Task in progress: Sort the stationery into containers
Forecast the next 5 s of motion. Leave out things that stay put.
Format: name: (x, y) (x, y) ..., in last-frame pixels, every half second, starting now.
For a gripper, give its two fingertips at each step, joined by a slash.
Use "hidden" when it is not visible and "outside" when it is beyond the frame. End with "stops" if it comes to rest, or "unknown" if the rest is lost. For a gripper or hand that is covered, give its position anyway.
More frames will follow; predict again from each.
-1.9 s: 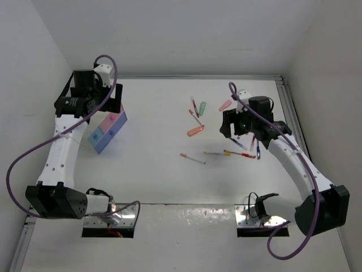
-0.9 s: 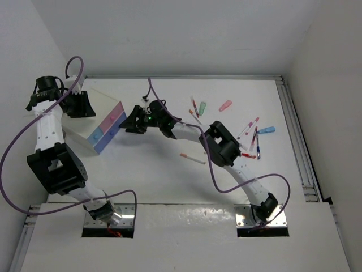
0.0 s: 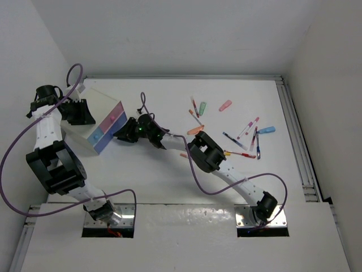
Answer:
blue drawer: (105, 130) (105, 130) (105, 130) (105, 130) (105, 130) (105, 130) (108, 131) (113, 134) (116, 135) (119, 136) (121, 137)
robot's left gripper: (91, 122)/(95, 122) (92, 121)/(95, 121) (93, 120)/(95, 120) (93, 119)/(95, 119) (94, 119)/(95, 119) (94, 119)/(95, 119) (94, 119)/(95, 119) (93, 117)/(95, 117) (94, 117)/(95, 116) (96, 115)/(98, 115) (96, 111)/(102, 111)
robot's right gripper: (114, 135)/(117, 138) (111, 132)/(114, 134) (113, 134)/(116, 136) (110, 135)/(113, 136) (110, 134)/(113, 135) (111, 134)/(112, 134) (116, 135)/(118, 136) (123, 138)/(124, 138) (130, 143)/(131, 143) (132, 143)/(135, 144) (133, 144)/(140, 146)

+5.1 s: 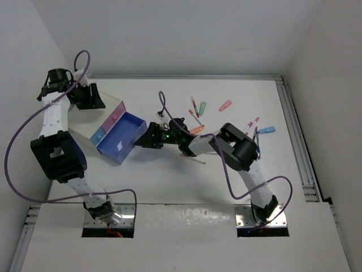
red pen with red grip: hidden (240, 154) (240, 154) (240, 154) (240, 154) (240, 154) (241, 153) (240, 152) (240, 154) (223, 137) (171, 127)
robot's left gripper: (97, 106)/(105, 106) (119, 90)/(129, 94) (132, 109)/(141, 115) (134, 111)/(143, 116) (132, 111)/(141, 116) (131, 111)/(140, 116) (132, 114)/(140, 119) (131, 112)/(139, 116) (130, 112)/(139, 116) (121, 103)/(130, 106) (101, 97)/(108, 96)
robot's right gripper: (135, 143)/(142, 145) (183, 125)/(191, 125) (224, 143)/(229, 141) (243, 148)/(247, 144) (240, 151)/(243, 147) (236, 154)/(238, 150) (237, 152)/(239, 150) (238, 150)/(238, 149) (236, 154)/(236, 152) (224, 126)/(225, 126) (171, 123)/(171, 123)

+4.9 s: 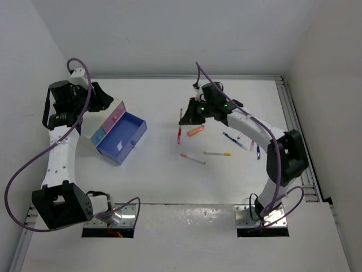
red pen with red grip: (180, 126) (131, 129) (122, 136) (121, 140) stops
robot's left gripper: (104, 98)/(112, 98) (81, 96)/(88, 93) (76, 104)/(82, 100) (78, 104)/(85, 100) (84, 105)/(92, 102) (86, 108)/(95, 105) stops
robot's right gripper: (180, 123)/(180, 123) (133, 125)/(133, 125) (121, 127)/(127, 132) (150, 104)/(152, 104) (195, 101)/(198, 100) (197, 106)/(201, 105) (196, 108)/(199, 107) (195, 104)/(198, 103) (194, 108)/(198, 106) stops

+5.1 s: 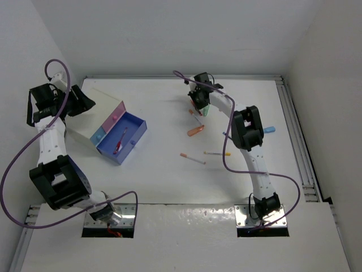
red pen with clear cap: (196, 107) (192, 97) (181, 114) (169, 136) (164, 142) (161, 146) hidden hidden (128, 140) stops
blue pen with clear cap: (235, 141) (235, 141) (235, 141) (235, 141) (235, 141) (235, 141) (235, 141) (235, 141) (235, 141) (235, 141) (211, 134)
robot's left gripper: (85, 106)/(94, 102) (94, 96)/(104, 97) (128, 105)/(134, 118) (152, 127)/(151, 142) (160, 134)/(157, 150) (158, 143)/(158, 144) (133, 131)/(135, 132) (120, 135)/(124, 137) (118, 127)/(127, 130) (121, 122)/(132, 126) (137, 118)/(148, 124)
robot's right gripper: (197, 108)/(197, 108) (194, 99)/(194, 99) (184, 118)/(184, 118) (169, 142)/(169, 142) (165, 141)/(165, 141) (162, 143)/(163, 143) (201, 124)/(206, 123) (227, 132)/(232, 129) (230, 133)/(234, 130) (229, 140)/(232, 138) (213, 123)/(213, 123)

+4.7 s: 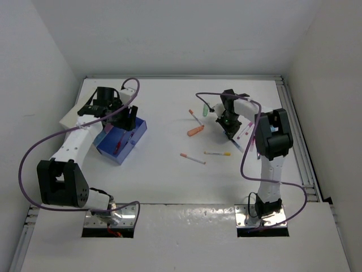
red pen with clear cap: (128, 140) (128, 140) (128, 140) (128, 140) (124, 140) (120, 140) stops
blue pen with clear cap: (234, 142) (190, 126) (163, 117) (135, 120) (121, 135) (121, 143) stops
blue pen with blue grip: (258, 146) (258, 146) (258, 146) (258, 146) (258, 146) (258, 146) (258, 145) (248, 135) (200, 112) (163, 117) (140, 106)
robot's left gripper: (125, 121)/(136, 126) (153, 115)/(162, 123) (170, 118)/(174, 121) (137, 111)/(138, 112) (115, 131)/(121, 134) (114, 128)/(124, 132) (116, 124)/(126, 128) (116, 118)/(126, 121) (141, 102)/(150, 108) (159, 106)/(164, 112) (149, 99)/(150, 99)
robot's right gripper: (230, 138)/(230, 138) (193, 111)/(193, 111) (162, 112)/(162, 112) (215, 107)/(220, 108) (252, 141)/(257, 140) (258, 150)/(263, 149) (257, 153)/(261, 153) (260, 144)/(261, 144) (199, 124)/(200, 124) (164, 127)/(164, 127) (188, 114)/(193, 114)

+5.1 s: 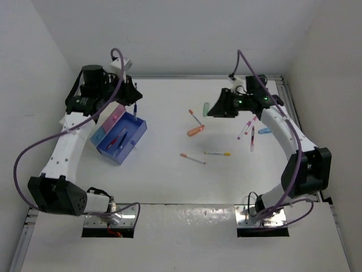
blue pen with blue grip: (135, 102) (120, 127) (124, 137) stops
pink pen with clear cap: (252, 139) (252, 139) (252, 139) (253, 138) (250, 129) (196, 114) (166, 116) (144, 115) (125, 119) (119, 130) (119, 135)
robot's left gripper: (141, 94)/(142, 95) (122, 123)/(124, 124) (119, 121)/(127, 127) (120, 113)/(129, 118) (122, 106)/(132, 112) (147, 102)/(155, 108) (163, 110)/(168, 114) (156, 112)/(157, 112) (127, 114)/(127, 115) (117, 120)/(130, 127) (98, 96)/(109, 98)
robot's right gripper: (207, 115)/(212, 116) (242, 135)/(248, 135) (248, 142)/(254, 143) (251, 143)/(258, 143) (252, 141)/(252, 141) (201, 121)/(201, 121) (162, 124)/(163, 124) (160, 124)/(161, 124) (173, 120)/(176, 118) (167, 126)/(172, 125) (155, 122)/(160, 120)

